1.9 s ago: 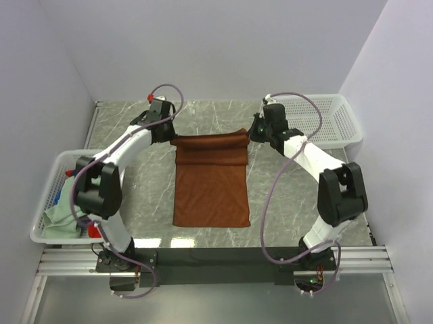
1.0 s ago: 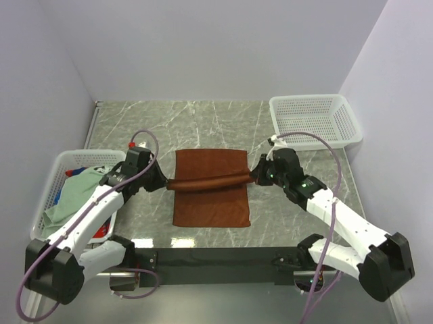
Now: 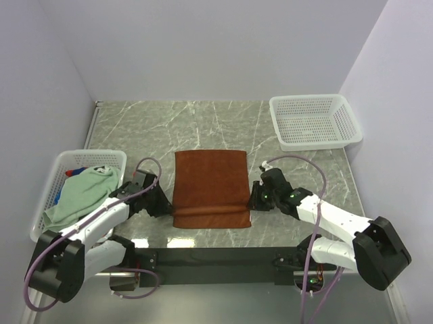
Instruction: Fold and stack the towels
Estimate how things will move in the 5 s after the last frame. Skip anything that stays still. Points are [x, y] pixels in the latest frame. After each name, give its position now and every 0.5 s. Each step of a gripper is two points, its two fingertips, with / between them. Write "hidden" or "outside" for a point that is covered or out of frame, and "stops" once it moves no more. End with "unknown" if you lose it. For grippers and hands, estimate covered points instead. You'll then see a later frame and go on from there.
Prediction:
robot's left gripper: [171, 212]/[174, 209] [160, 199]/[178, 189] [145, 175]/[166, 170] [138, 173]/[161, 167] [138, 173]/[160, 167] [137, 173]/[160, 167] [138, 173]/[160, 167] [140, 174]/[162, 168] [141, 175]/[163, 169] [151, 182]/[171, 175] [181, 212]/[191, 209]
robot's right gripper: [246, 206]/[249, 206] [230, 198]/[244, 193] [208, 209]/[220, 196] [207, 218]/[216, 204] [208, 224]/[214, 212] [210, 231]/[214, 223] [216, 244]/[219, 237] [220, 207]/[226, 202] [234, 217]/[240, 213] [238, 227]/[244, 225] [236, 227]/[242, 225]

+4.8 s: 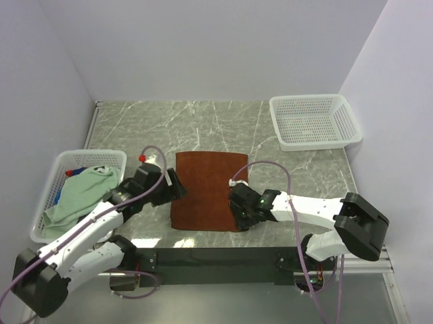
robot's left gripper: [170, 197]/[186, 192] [177, 221]/[184, 218] [176, 224]/[183, 221] [171, 226]/[184, 220] [183, 197]/[195, 192] [185, 212]/[195, 210] [185, 213]/[197, 210] [179, 201]/[200, 197] [166, 172]/[188, 172] [165, 166]/[187, 170] [166, 166]/[187, 170]
robot's right gripper: [236, 228]/[242, 225] [236, 227]/[242, 225] [240, 228]/[246, 227] [248, 232]/[255, 230] [247, 187]/[253, 187] [245, 160]/[248, 160] [246, 157]/[249, 158] [245, 155]/[255, 154] [243, 155]/[252, 149] [246, 161]/[251, 157] [248, 163]/[252, 158]

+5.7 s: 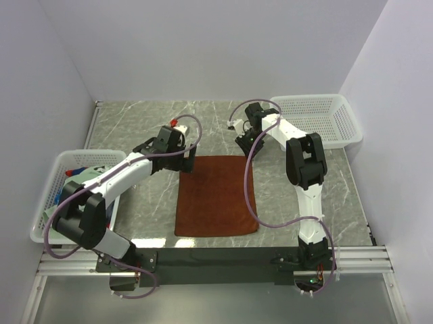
rust-brown towel: [216, 196] [216, 196] [216, 196] [216, 196] [216, 196] [216, 196] [216, 196] [215, 193] [214, 183] [216, 171] [217, 174]
robot's left gripper: [171, 164]/[192, 168] [178, 154]/[193, 159] [184, 154]/[191, 158] [182, 155]/[186, 158] [180, 158]/[184, 161] [176, 158]/[181, 161] [179, 159]/[182, 160] [182, 158]/[182, 158] [178, 149]/[178, 149] [176, 139]/[176, 139] [177, 141]/[177, 141]
robot's right gripper: [247, 161]/[250, 159] [248, 160]/[248, 160] [248, 160]/[248, 160] [248, 160]/[248, 160] [248, 160]/[248, 160] [248, 160]/[248, 160] [248, 160]/[248, 160] [248, 160]/[248, 160] [249, 147]/[249, 147] [251, 133]/[251, 133] [258, 139]/[258, 139]

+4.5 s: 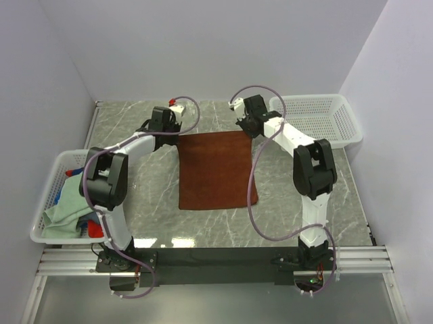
rust-brown towel: [216, 171] [217, 173] [218, 180] [218, 186] [218, 186] [218, 187] [218, 188] stops
robot's left gripper: [176, 139]/[176, 139] [177, 141]/[177, 141] [178, 160]/[178, 160] [174, 177]/[174, 177] [177, 188]/[177, 188] [175, 181]/[175, 181] [175, 194]/[175, 194] [173, 196]/[181, 195] [172, 187]/[185, 184] [191, 199]/[196, 198] [186, 208]/[188, 208]
robot's right gripper: [251, 133]/[251, 133] [258, 139]/[258, 139] [260, 159]/[260, 159] [257, 177]/[257, 177] [259, 183]/[259, 183] [260, 179]/[260, 179] [259, 183]/[259, 183] [256, 193]/[261, 189] [242, 183]/[252, 177] [239, 193]/[250, 191] [244, 202]/[253, 202]

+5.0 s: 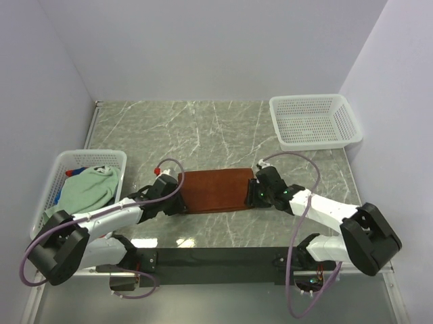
robot's left gripper: [186, 208]/[187, 208] [177, 207]/[181, 206] [175, 208]/[178, 207] [171, 193]/[189, 190] [223, 196]/[242, 206] [238, 209]/[248, 222] [245, 208]/[248, 211] [240, 207]/[240, 207] [241, 199]/[241, 199] [242, 197]/[242, 197] [243, 194]/[243, 194]
robot's right gripper: [245, 203]/[254, 203] [246, 186]/[254, 187] [240, 173]/[245, 174] [251, 159]/[265, 163] [273, 169]/[293, 176] [276, 176]/[296, 185] [272, 177]/[290, 185] [259, 179]/[274, 187] [246, 181]/[255, 193] [230, 181]/[236, 193] [227, 182]/[233, 192]

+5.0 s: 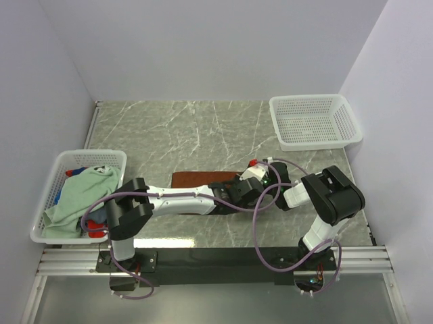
rust-brown towel: [210, 193] [213, 189] [221, 177] [246, 148] [270, 129] [284, 120] [288, 118] [294, 121] [302, 126] [305, 126] [309, 127]
robot's left gripper: [243, 194]/[243, 194] [235, 194]/[252, 202] [202, 184]/[223, 188] [149, 156]/[174, 154] [145, 165]/[170, 163] [144, 165]/[168, 164] [142, 168]/[166, 167] [143, 170]/[166, 170] stops
robot's right gripper: [228, 183]/[233, 192] [233, 189]/[233, 189] [242, 166]/[242, 166] [263, 131]/[263, 131] [290, 110]/[290, 110] [301, 104]/[301, 104] [315, 105]/[315, 105] [322, 106]/[322, 106] [321, 112]/[321, 112] [324, 123]/[331, 120] [338, 116]/[352, 115]

